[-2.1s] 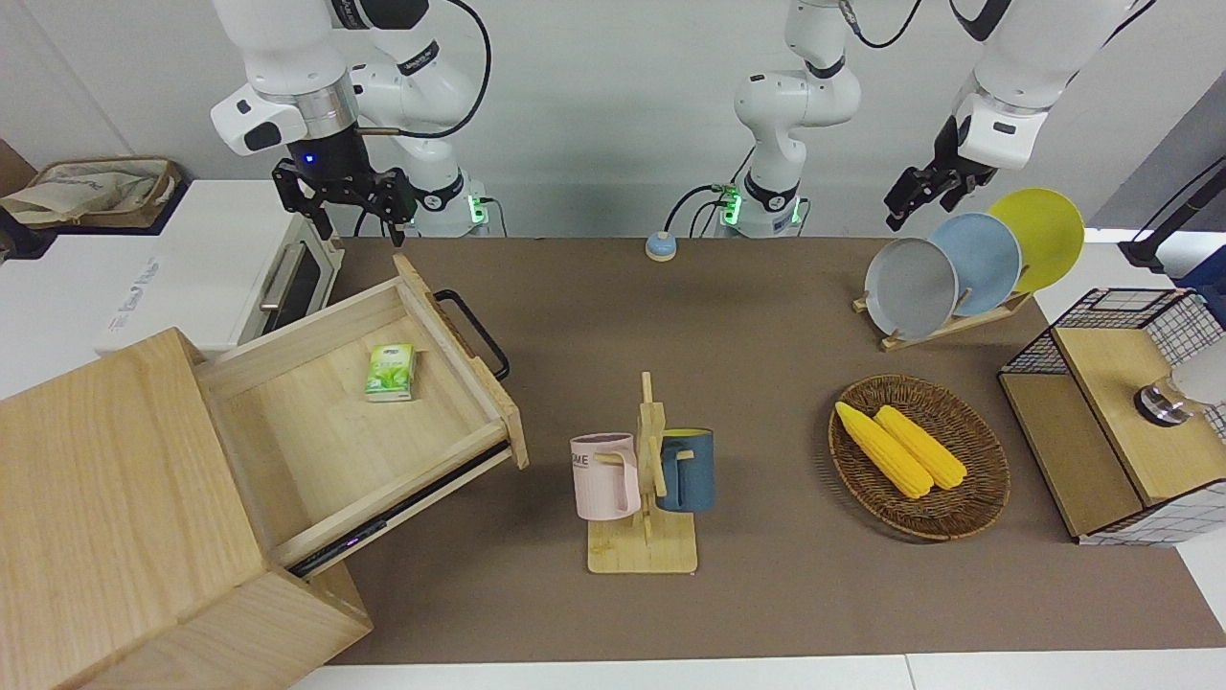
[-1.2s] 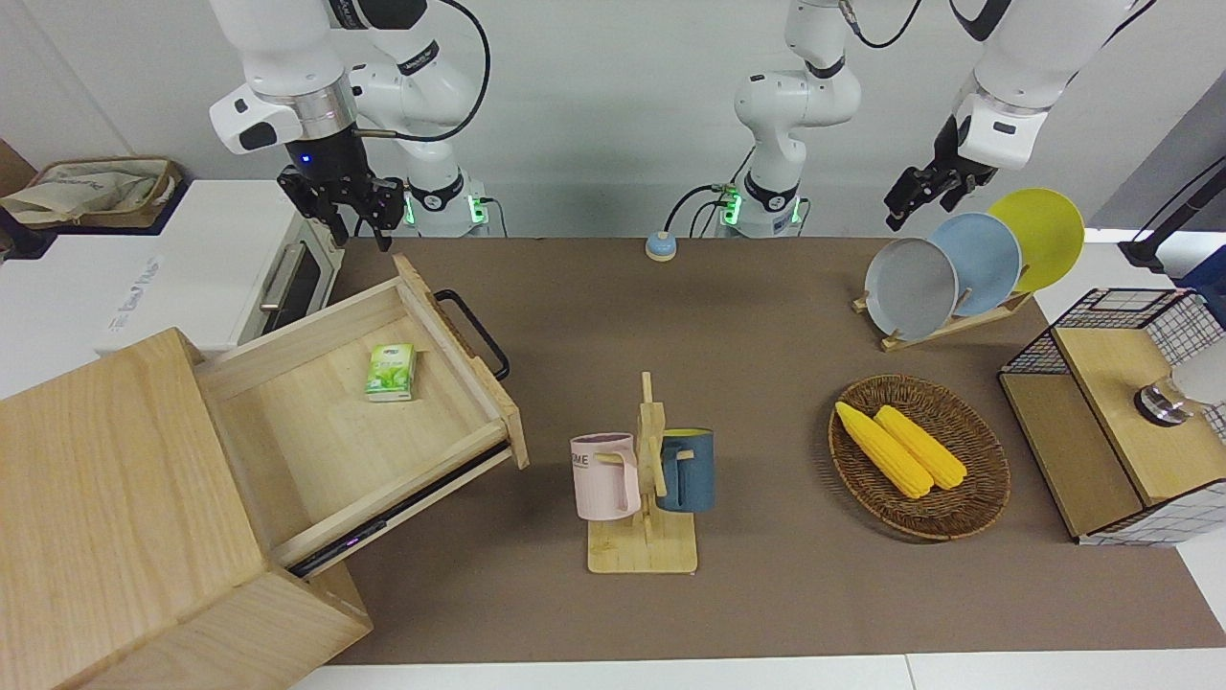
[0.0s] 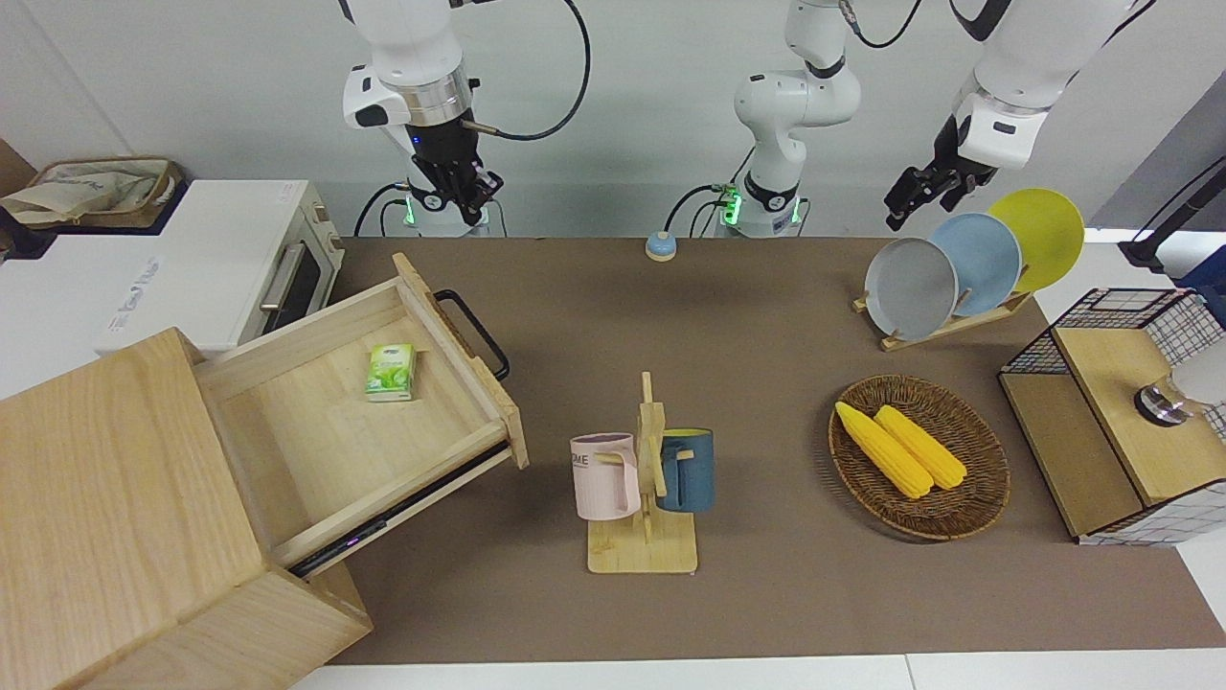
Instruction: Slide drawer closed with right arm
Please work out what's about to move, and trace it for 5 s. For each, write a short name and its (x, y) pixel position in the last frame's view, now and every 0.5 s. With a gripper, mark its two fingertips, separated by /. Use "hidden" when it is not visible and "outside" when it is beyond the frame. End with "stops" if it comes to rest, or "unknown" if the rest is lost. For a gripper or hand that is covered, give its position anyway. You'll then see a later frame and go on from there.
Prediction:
wooden drawer with black handle: (360, 416) (360, 416) (360, 416) (360, 416) (360, 416) (359, 417) (340, 426) (321, 436) (295, 448) (268, 463) (234, 481)
small green box: (391, 372) (391, 372) (391, 372) (391, 372) (391, 372) (389, 372) (369, 382) (350, 392) (324, 404) (297, 419) (262, 437)
left gripper: (466, 222)/(475, 224) (501, 226)/(509, 226) (517, 245)/(523, 245) (513, 275)/(519, 275) (508, 304)/(515, 304) (502, 333)/(510, 333) (482, 352)/(489, 352) (461, 371)/(469, 371) (437, 391)/(444, 391) (412, 404)/(419, 404) (381, 420)/(389, 420)

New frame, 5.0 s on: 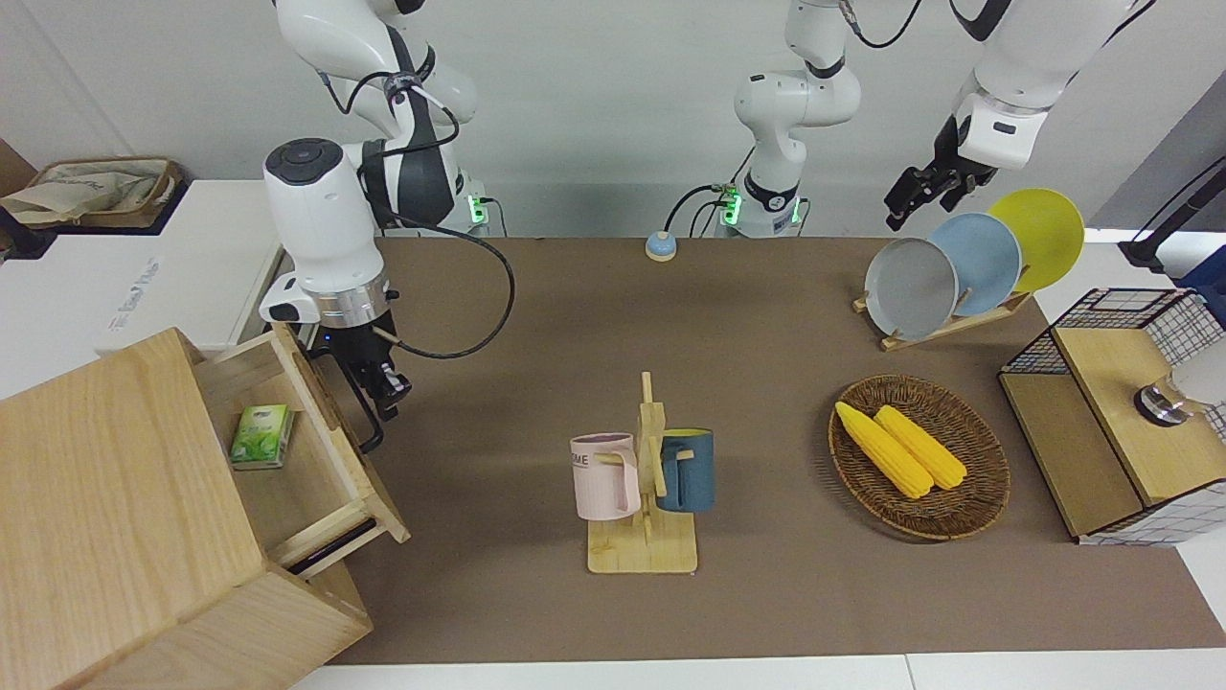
wooden drawer with black handle: (234, 481) (204, 496) (163, 519) (151, 526) (142, 531) stops
small green box: (262, 437) (238, 448) hidden hidden hidden hidden hidden hidden hidden hidden hidden
left gripper: (381, 420)/(389, 420) (357, 432)/(365, 432) (310, 445)/(318, 445) (299, 448)/(307, 448) (291, 450)/(299, 450) (300, 435)/(310, 437) (320, 386)/(341, 395) (320, 331)/(372, 354) (320, 293)/(387, 312) (325, 261)/(394, 274) (316, 252)/(386, 263)

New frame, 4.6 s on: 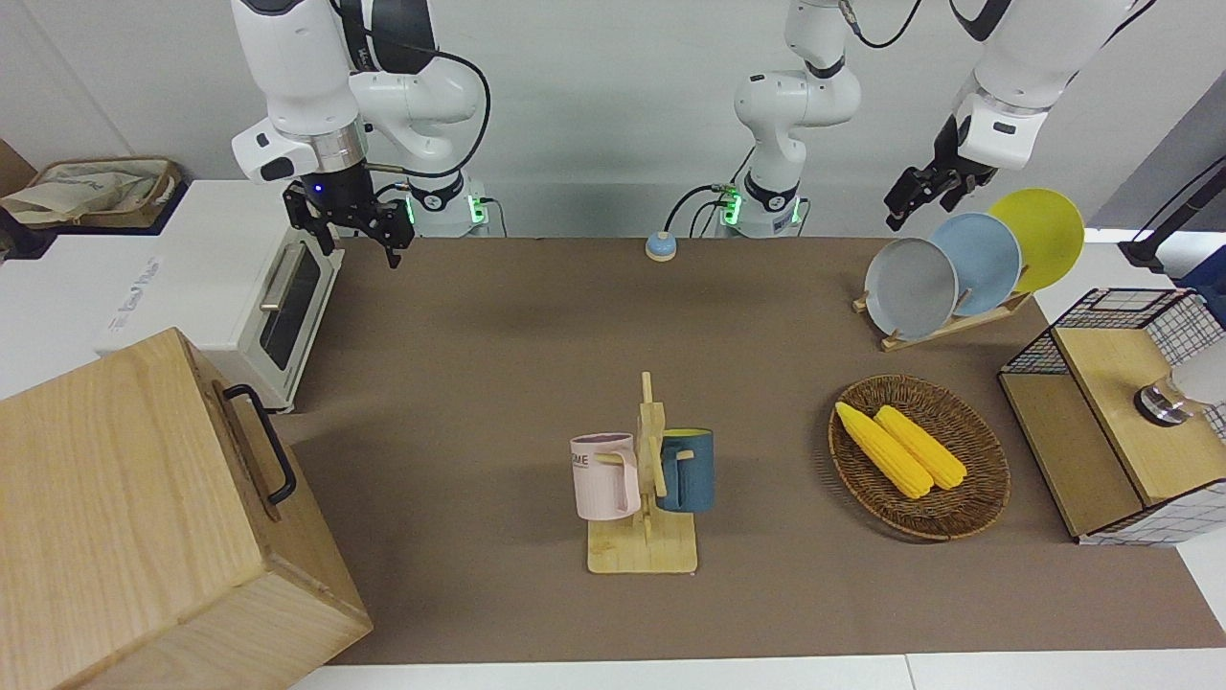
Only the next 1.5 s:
left gripper: (326, 255)/(395, 266) (314, 251)/(384, 262) (302, 248)/(374, 258) (293, 245)/(366, 255)

